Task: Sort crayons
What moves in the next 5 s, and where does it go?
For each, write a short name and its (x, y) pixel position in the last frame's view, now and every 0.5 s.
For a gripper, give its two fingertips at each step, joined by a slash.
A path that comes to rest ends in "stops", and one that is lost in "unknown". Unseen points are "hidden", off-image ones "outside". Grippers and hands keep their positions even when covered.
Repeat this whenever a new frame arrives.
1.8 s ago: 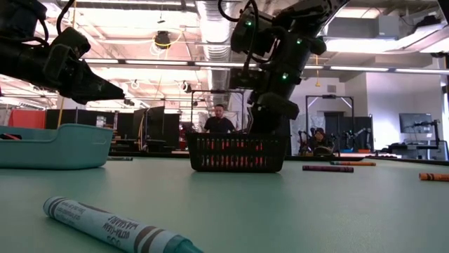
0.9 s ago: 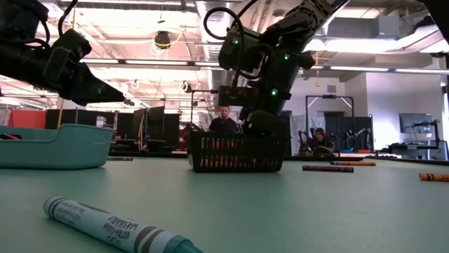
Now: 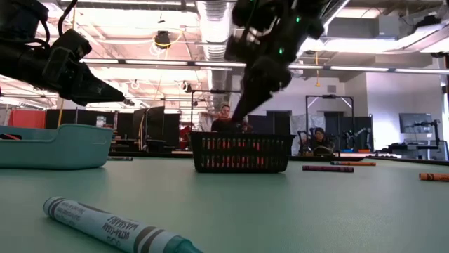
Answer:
robot's right gripper: (233, 126)/(233, 126) (238, 124)/(238, 124) (244, 128)/(245, 126) (272, 93)/(274, 94) (375, 103)/(376, 108) outside (437, 137)/(430, 135) (412, 147)/(409, 149) outside (417, 162)/(415, 164) outside

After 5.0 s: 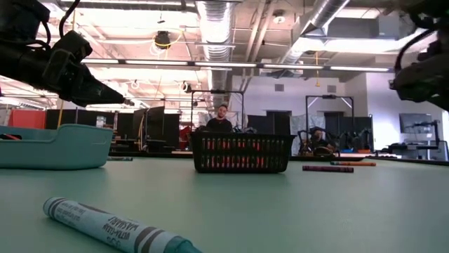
orange crayon: hidden hidden (445, 180) (419, 177) (411, 176) stops
purple crayon: (328, 169) (328, 169) (328, 169) (328, 169) (328, 169) (323, 157) (319, 145) (269, 124) hidden hidden hidden
robot's right gripper: outside outside outside (427, 160)/(444, 164) (336, 145)/(344, 149) (330, 174)/(331, 173) (335, 170)/(335, 170) (270, 109)/(270, 109) (226, 139)/(226, 139) (234, 144)/(234, 144) (232, 138)/(233, 137)

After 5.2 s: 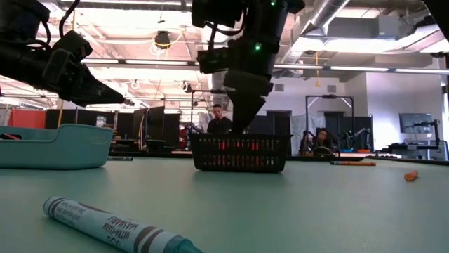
teal crayon: (119, 159) (119, 159) (119, 159) (119, 159) (119, 159) (119, 159) (119, 159) (119, 159) (146, 117) (77, 110) (67, 125)
robot's left gripper: (122, 99)/(121, 97) (122, 99)/(121, 98) (120, 100)/(118, 92) (116, 106)/(117, 103) (127, 137)/(128, 137) (131, 153)/(129, 154) (129, 159)/(127, 160) (128, 160)/(128, 160) (164, 113)/(164, 113) (95, 106)/(95, 106) (85, 117)/(81, 115)
robot's right gripper: (235, 138)/(236, 136) (225, 108)/(226, 108) (135, 1)/(132, 14) (213, 26)/(208, 30) (257, 39)/(252, 40) (253, 80)/(249, 79) (253, 77)/(249, 77) (253, 75)/(249, 75) (254, 75)/(250, 75) (254, 76)/(250, 76) (253, 72)/(249, 73)

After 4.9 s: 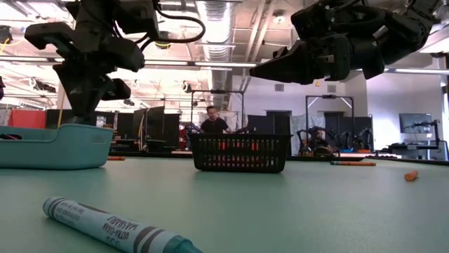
teal crayon: (122, 231) (122, 231) (122, 231) (122, 231) (122, 231) (122, 231) (128, 223) (136, 214) (139, 93) (97, 105) (72, 126)
robot's left gripper: (85, 117)/(81, 115) (104, 100)/(99, 95) (135, 71)/(126, 65) (89, 99)/(68, 90) (102, 23)/(61, 5) (128, 155)/outside (98, 211)/(24, 235) (53, 226)/(48, 227) (114, 86)/(112, 86) (81, 97)/(80, 97) (57, 118)/(56, 118)
robot's right gripper: (253, 73)/(249, 73) (252, 65)/(248, 66) (250, 55)/(246, 56) (258, 34)/(253, 37) outside/(278, 0) outside outside outside outside outside outside

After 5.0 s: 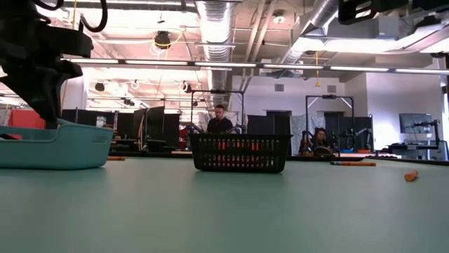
orange crayon: (411, 176) (411, 176) (411, 176) (411, 176) (411, 176) (411, 176) (411, 176) (409, 175) (355, 135) (265, 91) (243, 115)
robot's left gripper: (57, 118)/(56, 118) (61, 116)/(51, 116) (122, 30)/(106, 23) (117, 6)/outside (109, 50)/(101, 47) (107, 51)/(100, 46) (96, 30)/(83, 20) (101, 50)/(91, 42) (100, 54)/(89, 48) stops
robot's right gripper: outside outside (400, 107)/(388, 111) (428, 106)/(408, 108) (409, 130)/(393, 130) (413, 148)/(397, 148) (418, 173)/(401, 171) (420, 188)/(409, 186) (375, 148)/(374, 148) (269, 94)/(269, 94) (244, 116)/(244, 116)

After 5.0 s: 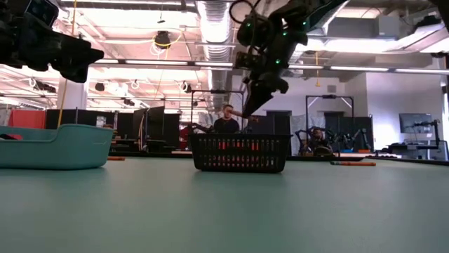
orange crayon: (113, 158) (113, 158) (113, 158) (113, 158) (113, 158) (113, 158) (132, 149) (165, 134) (197, 119) hidden hidden
robot's left gripper: (100, 54)/(89, 48) (100, 55)/(90, 49) (101, 55)/(91, 49) (128, 73)/(128, 70) (139, 107)/(140, 107) (119, 134)/(119, 136) (109, 156)/(108, 158) (109, 161)/(108, 161) (187, 127)/(187, 127) (229, 107)/(229, 108) (232, 120)/(233, 120)
robot's right gripper: (244, 116)/(244, 116) (239, 134)/(239, 133) (252, 125)/(251, 125) (292, 90)/(290, 94) (303, 93)/(300, 98) (285, 94)/(279, 97) (293, 107)/(287, 110) (292, 106)/(286, 109) (284, 96)/(278, 99) (278, 87)/(272, 90) (280, 91)/(275, 95)

